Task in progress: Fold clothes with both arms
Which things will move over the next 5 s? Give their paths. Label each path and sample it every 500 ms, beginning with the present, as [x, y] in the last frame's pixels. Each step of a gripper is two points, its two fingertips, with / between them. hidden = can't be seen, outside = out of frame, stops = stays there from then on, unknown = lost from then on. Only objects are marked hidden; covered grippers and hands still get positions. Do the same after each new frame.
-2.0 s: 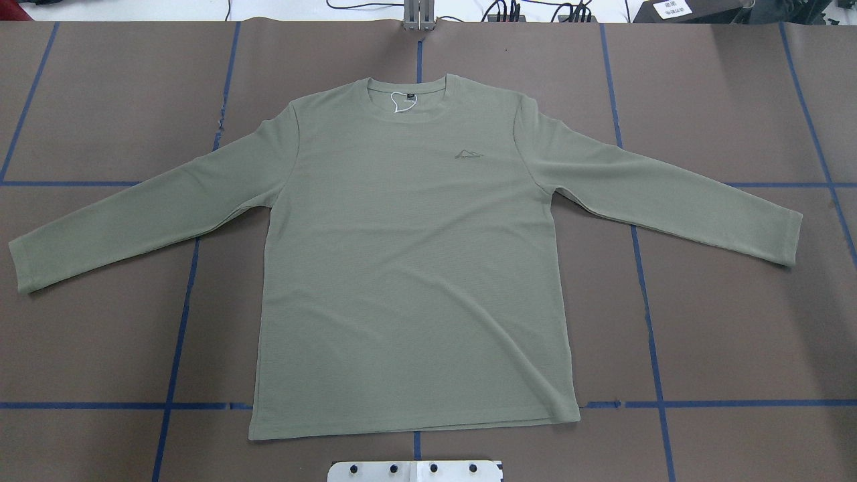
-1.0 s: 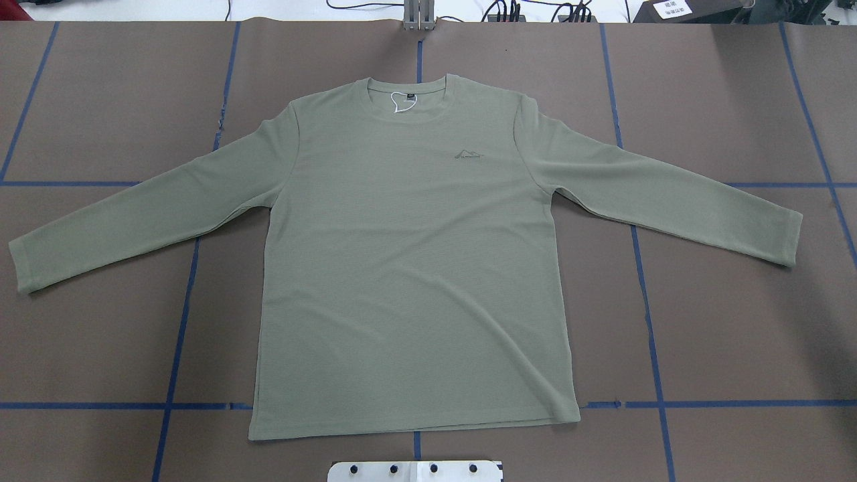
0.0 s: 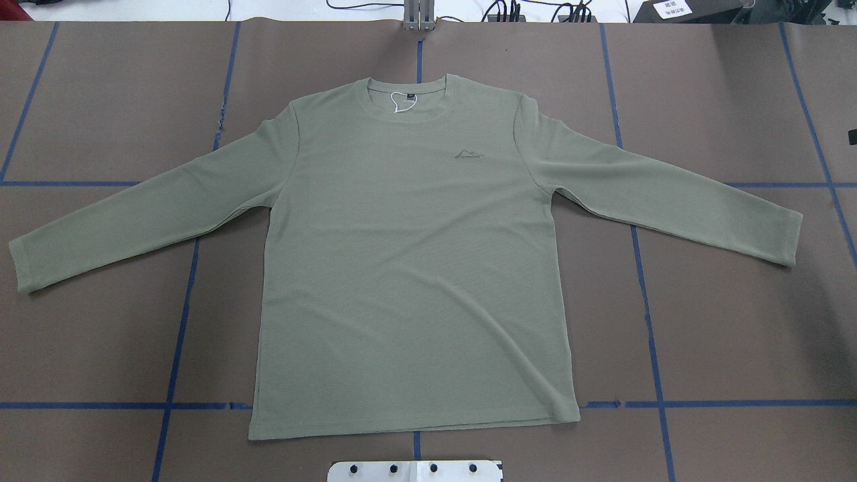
robot's right gripper: [850, 139]/outside [789, 178]/[830, 179] [780, 204]/[817, 202] [779, 209]/[809, 208] [776, 212]/[803, 210] [777, 213]/[798, 212] [777, 214]/[798, 213] [780, 217]/[803, 215] [780, 215]/[799, 214] [786, 210]/[787, 210] [794, 172]/[795, 172]

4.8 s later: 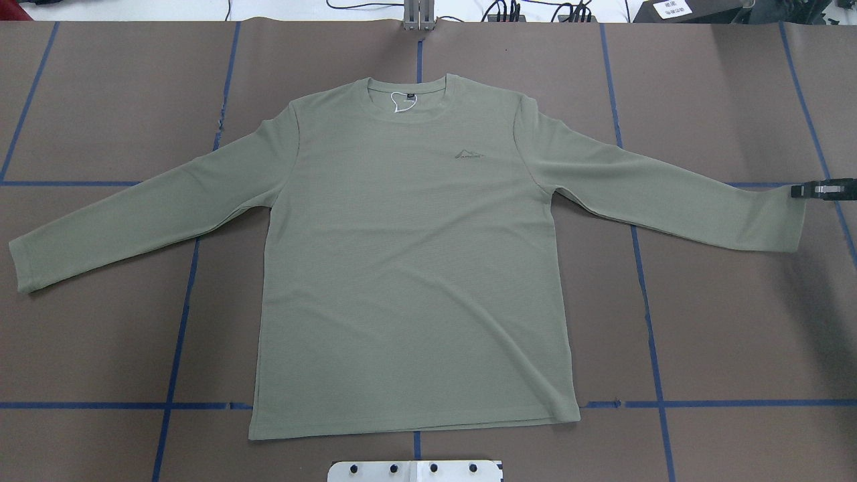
green long-sleeve shirt: [407, 250] [405, 248] [401, 247] [393, 249] [386, 251] [382, 254] stops
robot's right gripper: [790, 194]/[792, 194] [785, 143]/[786, 143] [694, 77]/[696, 78] [555, 65]/[557, 66] [435, 65]/[437, 66] [364, 106]/[365, 107] [323, 107]/[324, 108] [300, 123]/[302, 124] [265, 103]/[303, 118] [284, 64]/[339, 84] [423, 55]/[478, 64]

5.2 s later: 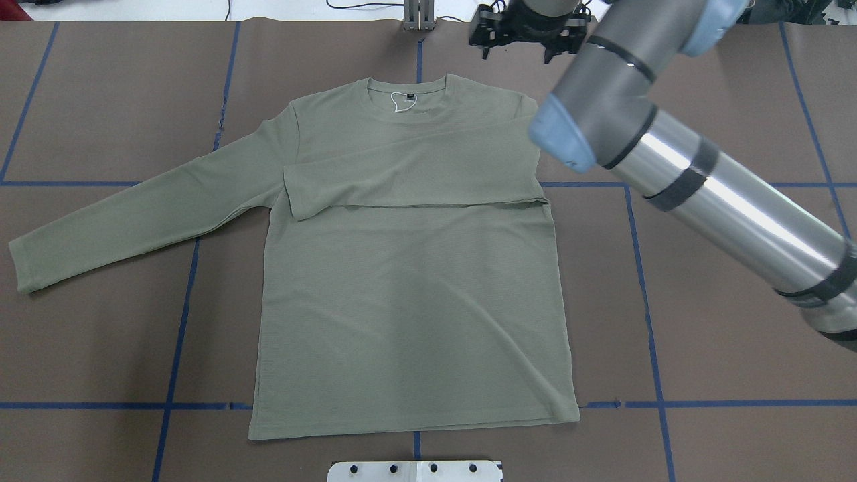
green long-sleeve shirt: [380, 256] [380, 256] [380, 256] [380, 256] [380, 256] [380, 256] [380, 256] [382, 255] [389, 254] [399, 254] [410, 257]
robot's left gripper: outside outside outside outside/[23, 291] [5, 267]/[38, 297] [16, 275]/[35, 293] [20, 278]/[33, 290] [36, 278]/[37, 279] [73, 203]/[74, 204] [175, 101]/[176, 102] [338, 53]/[339, 53]
robot's right gripper: [488, 54]/[544, 59] [660, 79]/[714, 72] [734, 103]/[787, 93] [739, 107]/[793, 97] [740, 108]/[794, 98] [740, 107]/[794, 97] [740, 107]/[794, 98] [741, 107]/[795, 98] [785, 112]/[840, 98] [839, 127]/outside outside

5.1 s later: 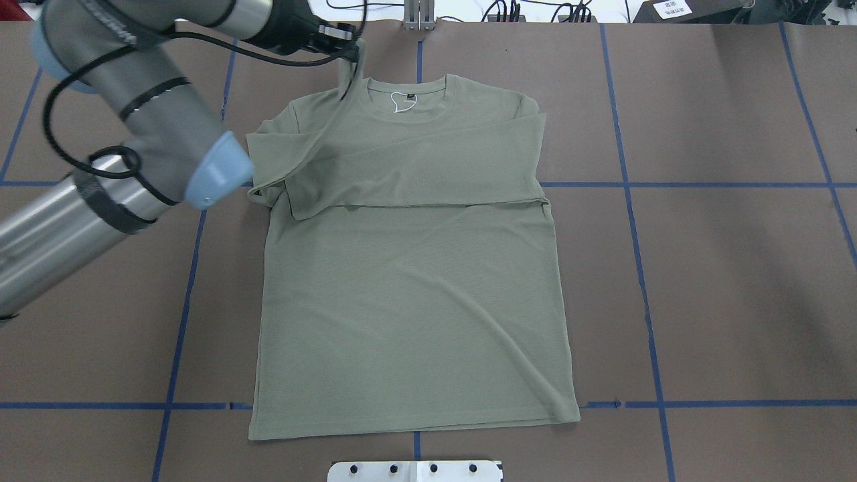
robot's left gripper: [355, 55]/[356, 55] [467, 116]/[468, 116] [502, 172]/[515, 175] [487, 178]/[536, 192] [394, 151]/[442, 167] [303, 142]/[350, 163] [217, 119]/[255, 151] [198, 121]/[233, 155] stops
robot's right gripper: outside outside outside [855, 133]/outside [739, 115]/[789, 101] [568, 125]/[620, 115] [465, 146]/[509, 137] [435, 167]/[472, 158] [437, 179]/[464, 171] stops

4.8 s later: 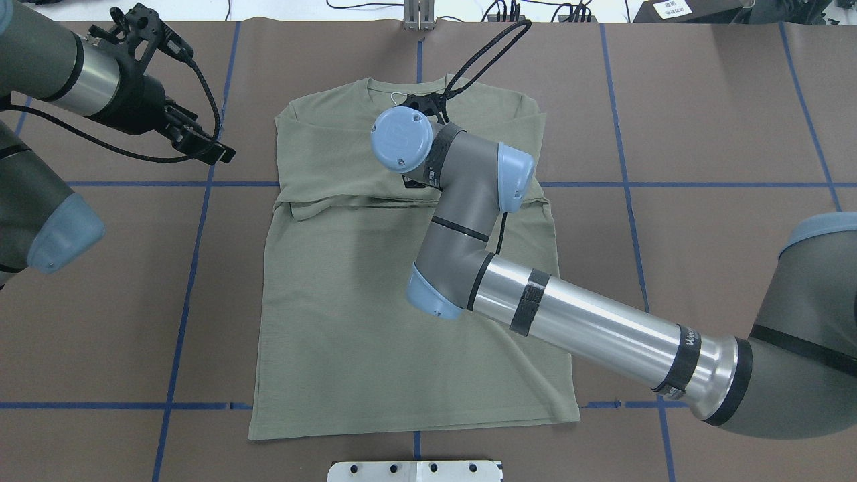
robot's left gripper: [197, 122]/[231, 156] [197, 122]/[231, 156] [197, 123]/[231, 156] [197, 123]/[232, 156] [197, 123]/[232, 156] [197, 123]/[232, 156] [198, 124]/[232, 157] [198, 125]/[233, 157] [198, 125]/[233, 157] [197, 124]/[237, 150] [198, 179]/[247, 192]
robot's right gripper: [442, 180]/[461, 173] [439, 176]/[458, 170] [440, 178]/[458, 172] [441, 179]/[457, 173] [449, 179]/[455, 177] [455, 175]/[455, 175] [485, 164]/[486, 164] [514, 154]/[515, 154] [526, 149]/[527, 149] [498, 148]/[528, 139] [523, 194]/[574, 192]

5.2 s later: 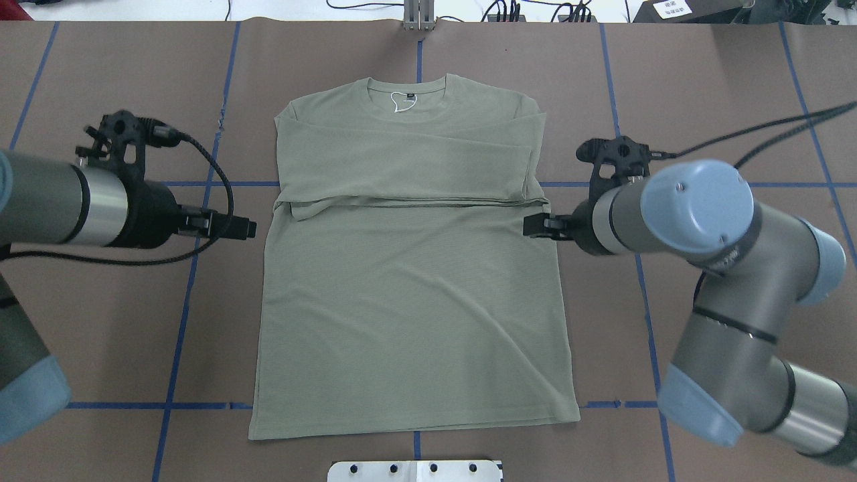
robot's left gripper: [203, 217]/[253, 226] [227, 326]/[277, 323] [234, 403]/[276, 393] [238, 424]/[276, 415] [249, 426]/[284, 417] [249, 428]/[285, 420] [254, 427]/[282, 421] [262, 430]/[275, 427] [269, 427]/[270, 427] [280, 424]/[282, 423] [293, 422]/[294, 422]
robot's right gripper: [532, 229]/[585, 233] [540, 322]/[593, 335] [542, 356]/[594, 371] [542, 358]/[594, 372] [541, 357]/[593, 371] [541, 358]/[593, 372] [541, 358]/[593, 372] [541, 359]/[593, 373] [541, 362]/[593, 376] [545, 371]/[587, 390] [547, 395]/[586, 413]

